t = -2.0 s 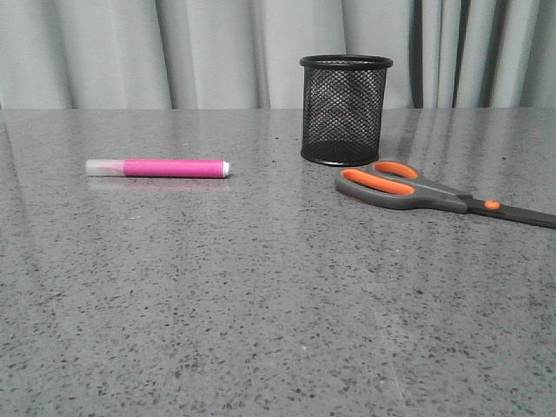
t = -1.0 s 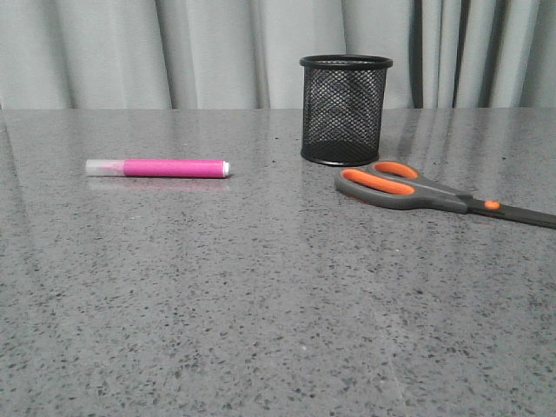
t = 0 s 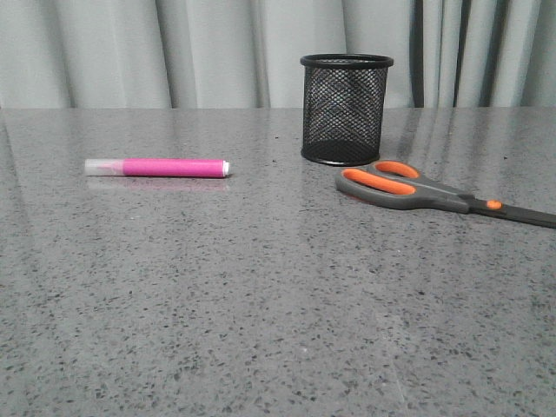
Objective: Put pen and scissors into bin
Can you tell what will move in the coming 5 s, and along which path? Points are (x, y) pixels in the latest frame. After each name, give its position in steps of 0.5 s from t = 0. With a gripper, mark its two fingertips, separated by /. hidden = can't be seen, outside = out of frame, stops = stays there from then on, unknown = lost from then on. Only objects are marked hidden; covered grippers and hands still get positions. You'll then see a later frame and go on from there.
pink pen: (157, 168) (157, 168) (157, 168) (157, 168) (157, 168) (157, 168) (157, 168) (153, 169) hidden hidden (354, 57)
robot's left gripper: outside outside outside outside (110, 69)/(115, 87) (176, 135)/(170, 152) (178, 167)/(172, 184) (172, 171)/(171, 175) outside outside (393, 12)/(402, 12)

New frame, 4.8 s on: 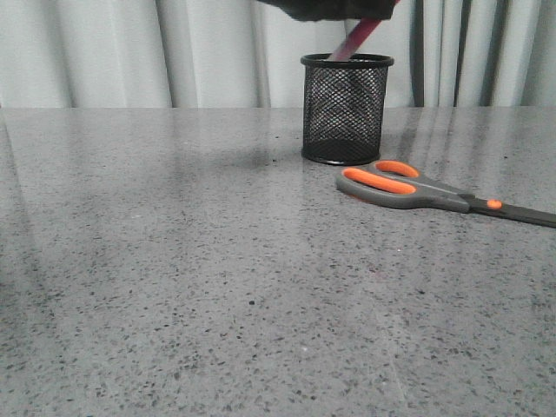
pink pen: (362, 31) (342, 95) stops
grey and orange scissors: (441, 195) (441, 195) (441, 195) (441, 195) (441, 195) (441, 195) (441, 195) (441, 164) (447, 82) (420, 7) (356, 10)
robot's left gripper: (394, 7)/(401, 7) (381, 12)/(412, 11) outside outside outside stops
robot's right gripper: outside outside outside outside (476, 153)/(501, 141) (441, 192)/(461, 179) (431, 207)/(451, 192) (437, 205)/(446, 197) (419, 25)/(434, 22) outside outside

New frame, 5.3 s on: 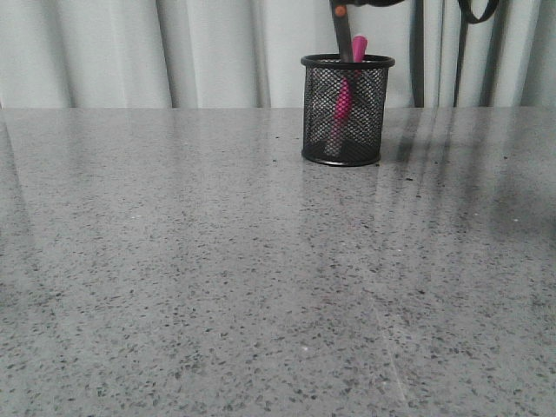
grey and orange scissors: (340, 12) (344, 49) (339, 56) (321, 60) stops
robot's right gripper: outside (333, 43)/(352, 40) (326, 45)/(358, 41) outside outside stops

